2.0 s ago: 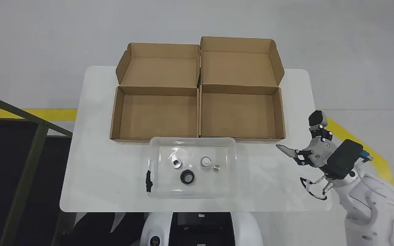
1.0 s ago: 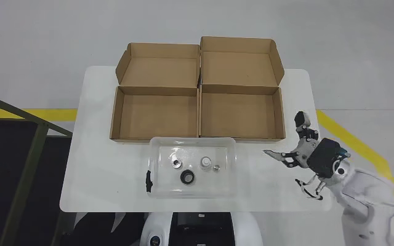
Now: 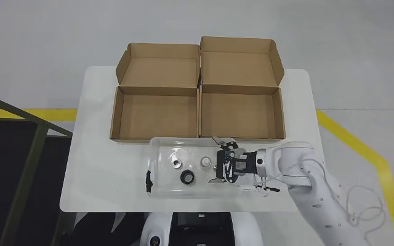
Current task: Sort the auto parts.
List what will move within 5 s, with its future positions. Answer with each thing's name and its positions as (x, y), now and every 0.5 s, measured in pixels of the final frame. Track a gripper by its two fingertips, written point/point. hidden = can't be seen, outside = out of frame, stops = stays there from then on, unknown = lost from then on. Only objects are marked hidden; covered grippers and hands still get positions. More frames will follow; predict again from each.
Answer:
white spray bottle: (206, 163) (206, 163) (206, 163) (206, 164) (206, 164) (212, 148) (232, 126) (252, 121) (249, 123) (229, 129) (219, 124)
robot's right gripper: (210, 183)/(213, 138) (203, 184)/(206, 142) (202, 183)/(204, 147) (200, 171)/(201, 158) (200, 171)/(201, 157) (200, 158)/(202, 141) (222, 136)/(228, 114) (242, 133)/(249, 105) (242, 140)/(249, 112) (223, 135)/(227, 116) (211, 130)/(216, 116)

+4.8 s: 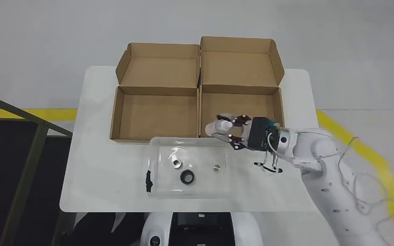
white spray bottle: (219, 128) (220, 118) (218, 115) stops
robot's right gripper: (212, 133)/(216, 118) (213, 123)/(218, 111) (211, 117)/(215, 106) (208, 114)/(212, 104) (209, 115)/(214, 104) (209, 124)/(221, 91) (210, 150)/(216, 105) (213, 181)/(216, 135) (216, 189)/(219, 145) (215, 186)/(218, 145) (215, 185)/(218, 149)

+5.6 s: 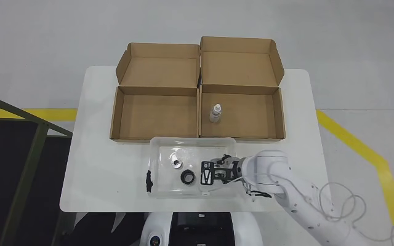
small metal fitting: hidden hidden (208, 159) (208, 150) (210, 137) (214, 130) (227, 117) (230, 118) stops
robot's right gripper: (214, 175)/(214, 160) (211, 170)/(211, 164) (205, 165)/(205, 159) (203, 153)/(203, 146) (207, 141)/(208, 133) (212, 133)/(213, 126) (223, 118)/(225, 112) (224, 118)/(226, 113) (226, 120)/(228, 115) (225, 120)/(227, 115) (222, 123)/(232, 103)

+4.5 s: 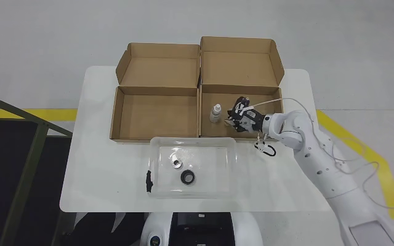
dark cylindrical sleeve: (187, 177) (187, 177) (187, 177) (187, 177) (187, 177) (187, 177) (187, 177) (187, 177) (187, 176) (184, 168) (182, 160)
robot's right gripper: (225, 120)/(227, 115) (222, 123)/(232, 103) (220, 141)/(229, 114) (203, 172)/(206, 142) (196, 189)/(195, 157) (192, 189)/(191, 159) (191, 189)/(190, 159) (189, 190)/(187, 163) (187, 187)/(184, 169) (183, 186)/(181, 167) (180, 179)/(178, 158)

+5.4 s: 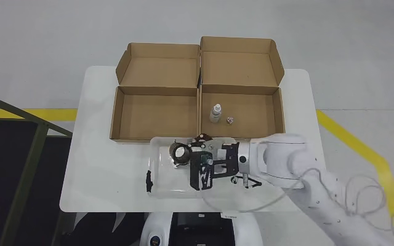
dark cylindrical sleeve: (180, 153) (186, 144) (193, 135) (184, 130) (173, 124) (165, 121) (158, 119) (160, 120) stops
robot's right gripper: (177, 164)/(178, 140) (184, 148)/(188, 120) (190, 147)/(193, 118) (179, 143)/(181, 121) (168, 133)/(172, 114) (158, 129)/(162, 111) (150, 125)/(155, 109) (150, 126)/(156, 111) (153, 127)/(158, 111) (143, 130)/(153, 92) (154, 159)/(159, 113)

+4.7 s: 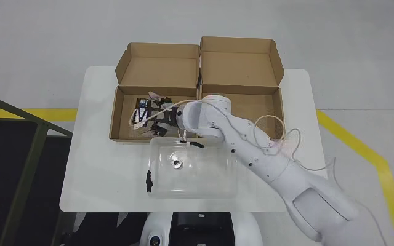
silver metal bushing: (177, 164) hidden (177, 164) (177, 164) (177, 164) (177, 165) (173, 165) (174, 160) (189, 147) (204, 134) (212, 126)
robot's right gripper: (144, 137)/(152, 95) (161, 173)/(164, 127) (172, 186)/(172, 143) (175, 188)/(174, 147) (176, 183)/(175, 150) (173, 170)/(173, 160) (168, 178)/(167, 166) (169, 164)/(169, 150) (186, 147)/(188, 128) (207, 134)/(213, 112) (201, 134)/(206, 113)

